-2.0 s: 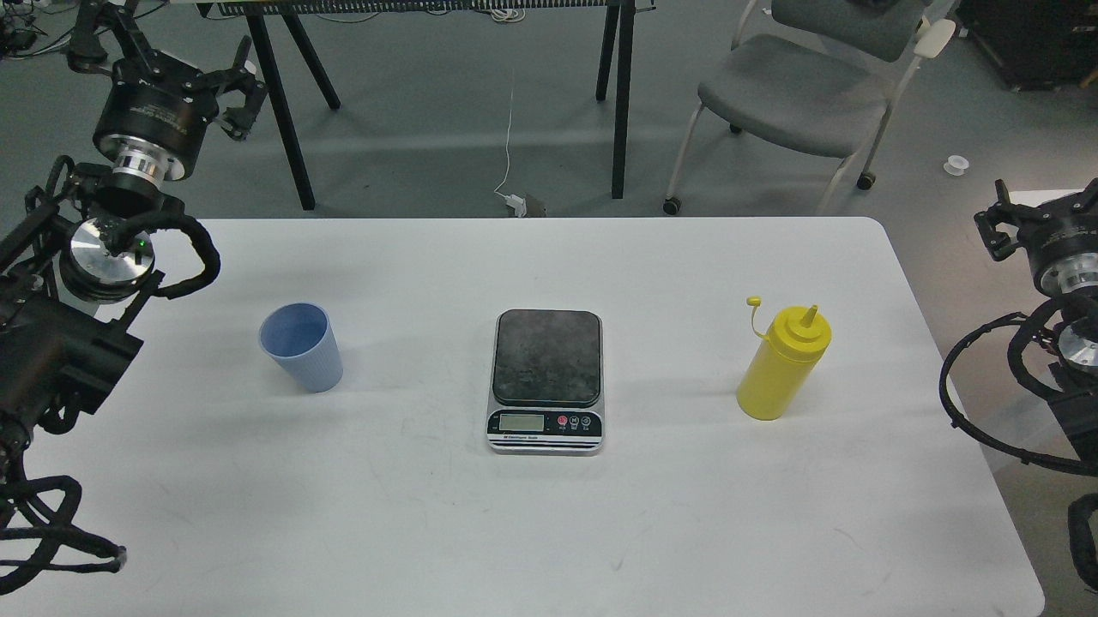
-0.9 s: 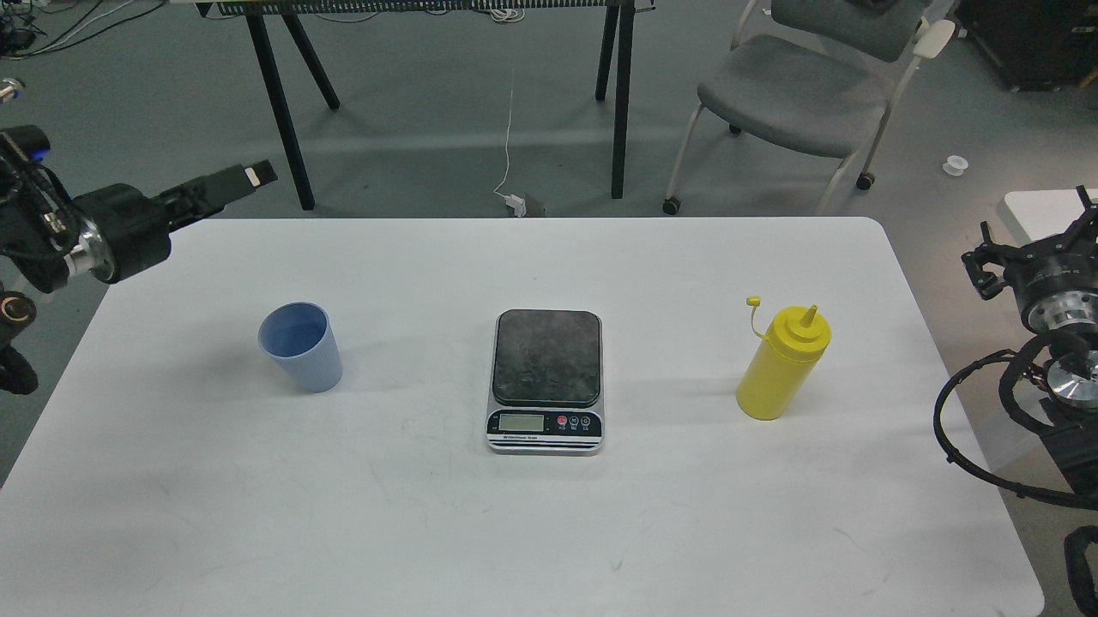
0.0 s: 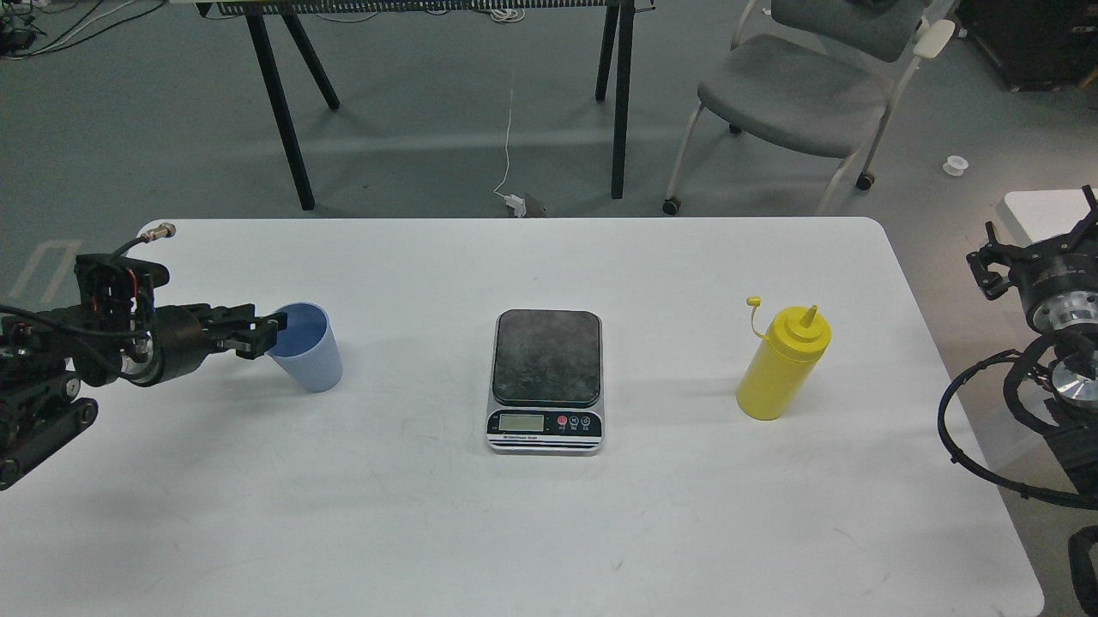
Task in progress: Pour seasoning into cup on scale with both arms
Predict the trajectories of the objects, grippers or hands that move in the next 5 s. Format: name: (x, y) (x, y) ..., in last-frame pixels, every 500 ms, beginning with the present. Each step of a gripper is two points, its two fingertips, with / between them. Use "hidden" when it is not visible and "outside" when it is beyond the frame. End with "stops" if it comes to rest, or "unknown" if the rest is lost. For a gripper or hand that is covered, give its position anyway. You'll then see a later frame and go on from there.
blue plastic cup: (304, 346) (336, 304) (453, 318) (550, 330) stops
yellow squeeze bottle: (782, 363) (782, 363) (782, 363) (782, 363) (782, 363) (782, 363) (783, 362) (786, 359) (792, 340) (770, 279) (678, 179)
robot's left gripper: (274, 316)/(270, 315) (316, 273)/(315, 273) (525, 273)/(523, 272) (555, 310)/(517, 279) (548, 59)/(516, 109) outside outside outside outside outside outside/(284, 27)
robot's right gripper: (1085, 190)/(995, 221) outside/(1012, 227) outside/(1047, 233) outside/(1052, 243) (1094, 312)/(1008, 343) (893, 377)/(819, 405) (813, 375)/(742, 393) (838, 356)/(765, 369) (812, 336)/(765, 343) (840, 209)/(806, 222) (670, 99)/(665, 126)

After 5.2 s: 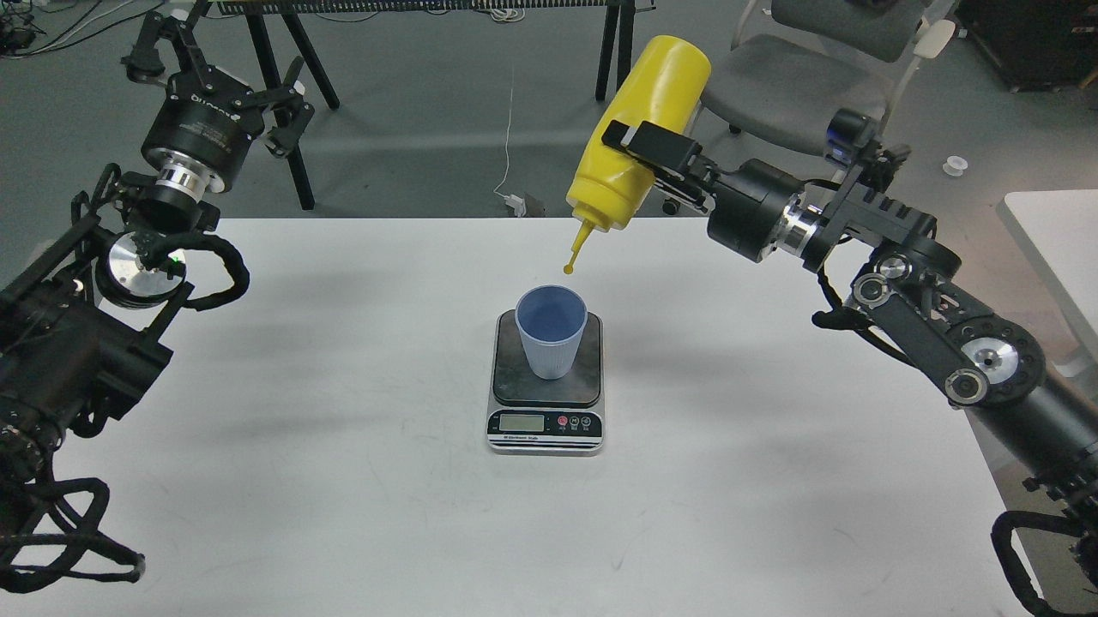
yellow squeeze bottle: (638, 135) (549, 196) (538, 209) (613, 196) (719, 177) (781, 217) (772, 316) (767, 352) (773, 367) (784, 365) (784, 365)
robot's left gripper: (211, 5)/(297, 61) (223, 17)/(308, 74) (217, 25)/(303, 80) (218, 24)/(304, 79) (222, 24)/(307, 80) (232, 28)/(316, 84) (242, 31)/(324, 88) (248, 34)/(329, 91) (250, 30)/(331, 87) (252, 31)/(332, 89) (242, 34)/(323, 91)
robot's right gripper: (596, 132)/(608, 145) (517, 212)/(539, 197) (506, 235)/(527, 216) (587, 136)/(608, 133) (751, 70)/(737, 102) (783, 212)/(752, 232) (781, 295)/(749, 306) (780, 330)/(740, 343) (801, 343)/(738, 362) (818, 361)/(749, 379) (884, 393)/(810, 422)

